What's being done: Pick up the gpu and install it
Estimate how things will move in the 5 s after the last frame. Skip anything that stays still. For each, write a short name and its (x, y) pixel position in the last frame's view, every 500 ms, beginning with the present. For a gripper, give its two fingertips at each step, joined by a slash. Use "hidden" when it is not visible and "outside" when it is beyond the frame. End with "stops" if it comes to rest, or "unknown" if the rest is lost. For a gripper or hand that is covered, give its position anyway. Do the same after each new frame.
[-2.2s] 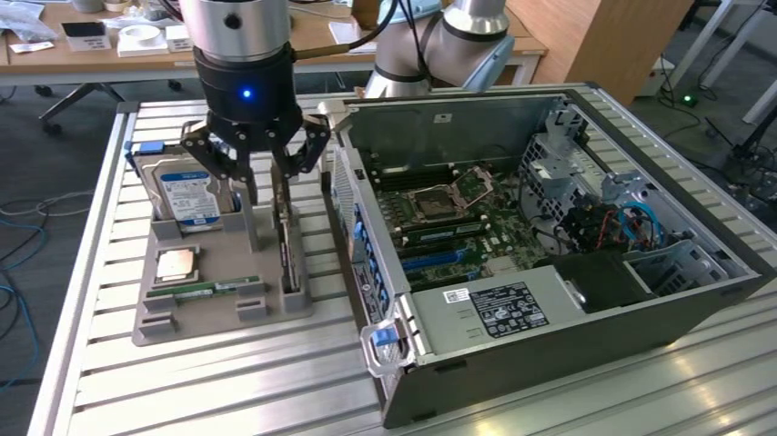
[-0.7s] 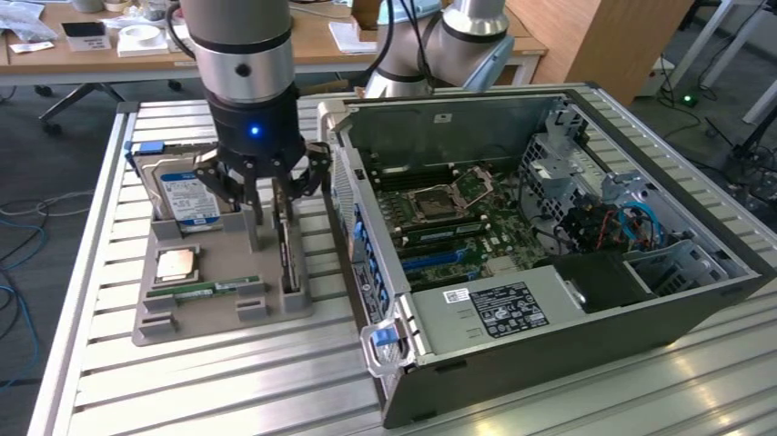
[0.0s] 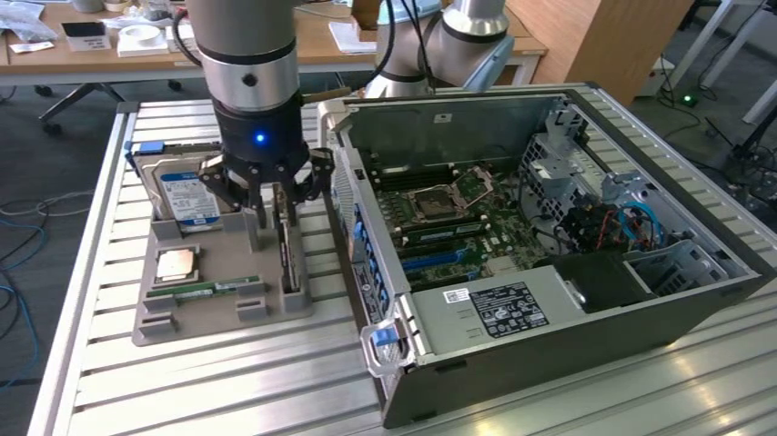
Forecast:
gripper: (293, 218)/(266, 220) (293, 222)/(266, 225) (293, 226)/(267, 228) (296, 228)/(270, 231) (297, 231)/(271, 234) (297, 234)/(272, 236) stops

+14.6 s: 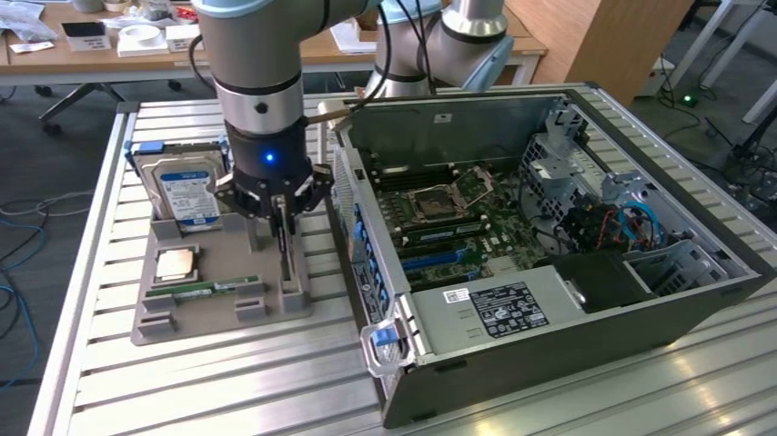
graphics card: (283, 229) (282, 222) (281, 215) (280, 208) (279, 201) (277, 192) (276, 182) (275, 172) (274, 163) (273, 154) (272, 145)
gripper: (290, 227)/(278, 229) (290, 221)/(277, 223) (289, 214)/(275, 215) (288, 205)/(274, 206) (287, 197)/(273, 198) (286, 187)/(271, 189) (285, 177)/(270, 178) (284, 169)/(269, 171) (283, 160)/(267, 161) (282, 150)/(266, 151) (281, 139)/(264, 140)

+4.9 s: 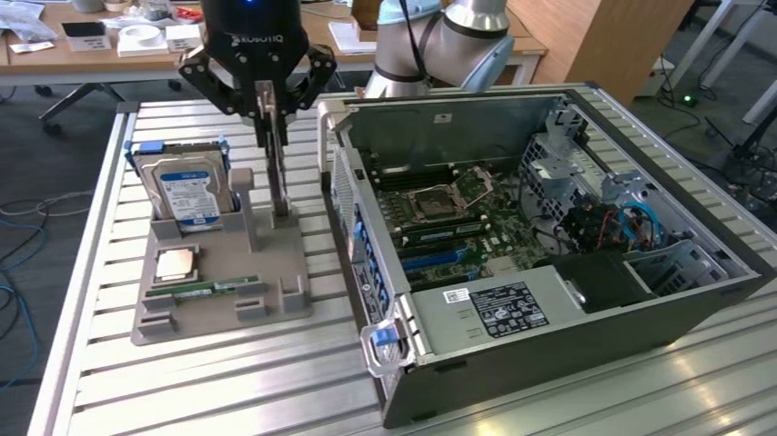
graphics card: (272, 147) (271, 140) (270, 133) (269, 127) (268, 120) (270, 119) (276, 118) (284, 117) (295, 116) (310, 115) (325, 114)
gripper: (281, 141)/(265, 142) (280, 130)/(263, 131) (279, 120)/(261, 121) (278, 117)/(261, 118) (278, 117)/(261, 118) (279, 116)/(262, 117) (284, 116)/(266, 117) (291, 116)/(274, 117) (302, 115)/(285, 116) (315, 114)/(299, 115) (329, 113)/(313, 113)

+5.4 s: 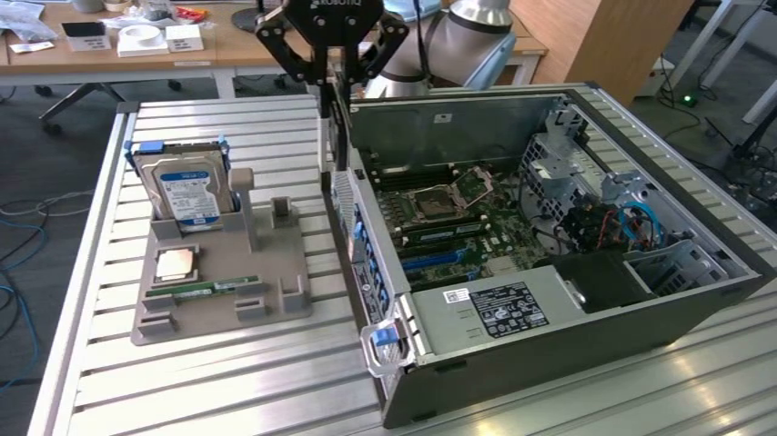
graphics card: (336, 114) (353, 112) (369, 112) (387, 111) (404, 110) (421, 110) (439, 109) (453, 109) (466, 108) (478, 108) (481, 108)
gripper: (341, 112)/(325, 113) (356, 110)/(340, 111) (370, 109)/(355, 110) (388, 108)/(373, 109) (406, 106)/(391, 107) (422, 105)/(408, 106) (438, 104)/(424, 104) (454, 103)/(440, 103) (469, 101)/(456, 102) (481, 100)/(468, 101) (481, 100)/(468, 101)

